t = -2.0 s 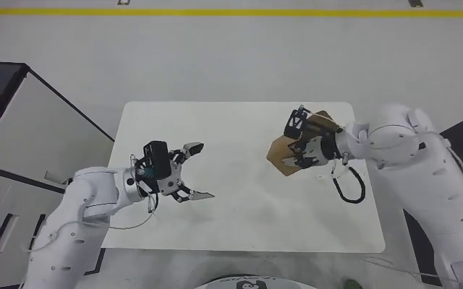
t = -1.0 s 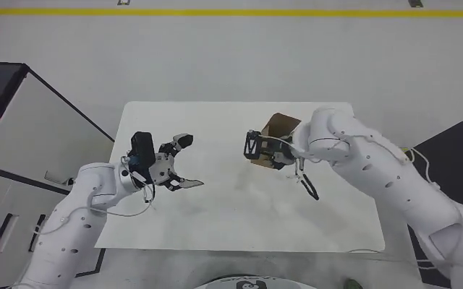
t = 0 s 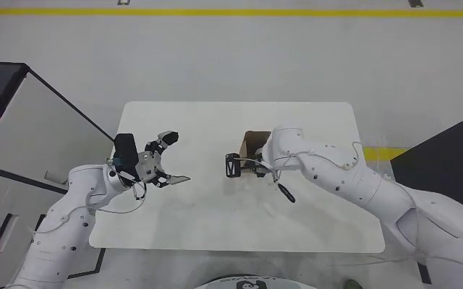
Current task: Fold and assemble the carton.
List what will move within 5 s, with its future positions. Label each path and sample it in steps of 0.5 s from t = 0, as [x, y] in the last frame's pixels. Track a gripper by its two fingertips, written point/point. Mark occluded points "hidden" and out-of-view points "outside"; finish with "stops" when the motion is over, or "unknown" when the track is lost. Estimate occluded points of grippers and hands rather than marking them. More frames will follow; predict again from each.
brown cardboard carton: [256, 152] [250, 155] [245, 158] stops
robot's left gripper: [174, 130]/[189, 181] [174, 130]/[189, 181] [174, 130]/[189, 181] [174, 130]/[189, 181] [174, 130]/[189, 181] [174, 130]/[189, 181] [198, 144]/[206, 187] [205, 161]/[205, 161] [214, 162]/[214, 162] [226, 159]/[226, 159] [230, 158]/[230, 158]
robot's right gripper: [252, 168]/[252, 167] [247, 170]/[247, 170] [244, 178]/[243, 162] [242, 174]/[243, 157] [246, 168]/[252, 148] [260, 181]/[269, 141] [270, 172]/[269, 151] [265, 161]/[265, 158] [270, 154]/[270, 153] [266, 156]/[267, 156] [264, 156]/[264, 156]

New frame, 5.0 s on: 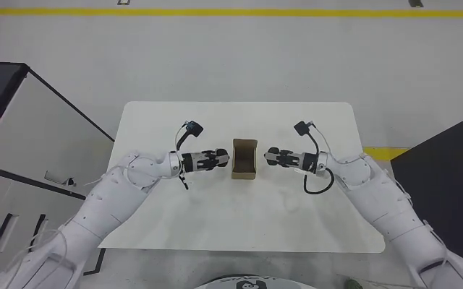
robot's left gripper: [230, 158]/[230, 158] [236, 154]/[236, 154] [239, 155]/[239, 156] [242, 156]/[242, 156] [247, 161]/[247, 161] stops
robot's right gripper: [264, 156]/[264, 156] [261, 155]/[261, 155] [258, 153]/[258, 153] [256, 151]/[256, 151] [254, 153]/[254, 153] [252, 155]/[252, 155] [252, 157]/[252, 157] stops

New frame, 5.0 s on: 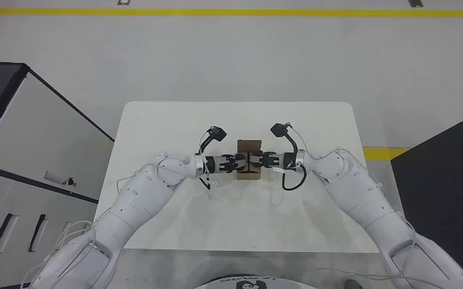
robot's left gripper: [246, 162]/[247, 162] [246, 163]/[246, 163] [246, 162]/[246, 162] [246, 161]/[246, 161] [238, 153]/[251, 167] [235, 156]/[249, 173] [235, 160]/[247, 176] [235, 160]/[242, 172] [242, 183]/[242, 184] [248, 179]/[248, 179] [241, 170]/[241, 170]
robot's right gripper: [250, 159]/[250, 159] [249, 159]/[250, 159] [249, 160]/[249, 160] [250, 159]/[250, 159] [261, 159]/[266, 154] [270, 158]/[271, 152] [276, 152]/[272, 148] [292, 137]/[280, 139] [292, 128]/[282, 134] [270, 123]/[265, 131] [261, 129]/[258, 139]

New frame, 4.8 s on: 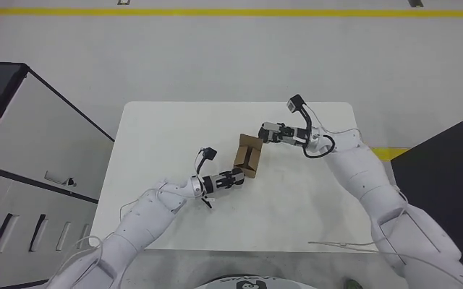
robot's left gripper: [245, 175]/[245, 175] [237, 164]/[238, 164] [233, 157]/[233, 157] stops
robot's right gripper: [263, 125]/[259, 135] [260, 134]/[258, 144] [263, 136]/[262, 145] [262, 135]/[262, 144] [261, 136]/[263, 144] [256, 136]/[262, 142] [251, 136]/[266, 139] [255, 135]/[273, 138] [256, 140]/[265, 139] [254, 142]/[259, 141] [248, 144]/[263, 138]

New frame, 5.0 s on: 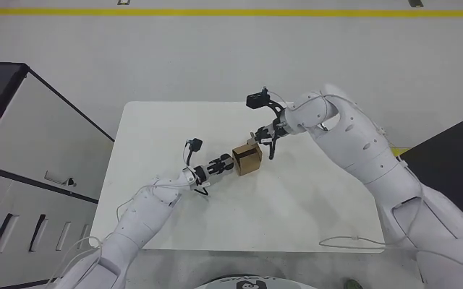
brown cardboard carton: [247, 158] [248, 157] [248, 157] [248, 159] [247, 160] [245, 161] [246, 162] [246, 164] [247, 165] stops
robot's right gripper: [248, 144]/[263, 138] [250, 140]/[263, 136] [253, 144]/[262, 141] [253, 144]/[258, 142] [250, 148]/[256, 144] [247, 150]/[255, 146] [247, 152]/[257, 147] [248, 154]/[259, 149] [244, 149]/[259, 144] [254, 153]/[261, 151] [253, 156]/[257, 154]

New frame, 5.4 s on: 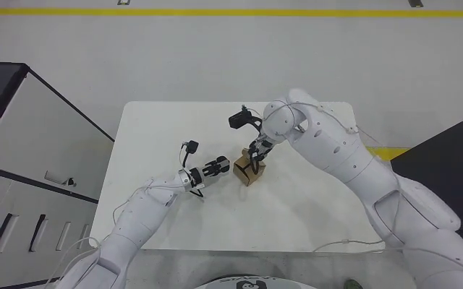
brown cardboard carton: [249, 168] [248, 167] [248, 166] [245, 165] [244, 163] [243, 162] [242, 161] [242, 160] stops
robot's right gripper: [251, 159]/[255, 156] [250, 158]/[253, 156] [247, 158]/[249, 156] [243, 157]/[246, 155] [241, 157]/[243, 154] [238, 157]/[241, 155] [237, 157]/[240, 155] [236, 158]/[240, 155] [237, 156]/[238, 156] [235, 159]/[239, 156] [228, 156]/[240, 149]

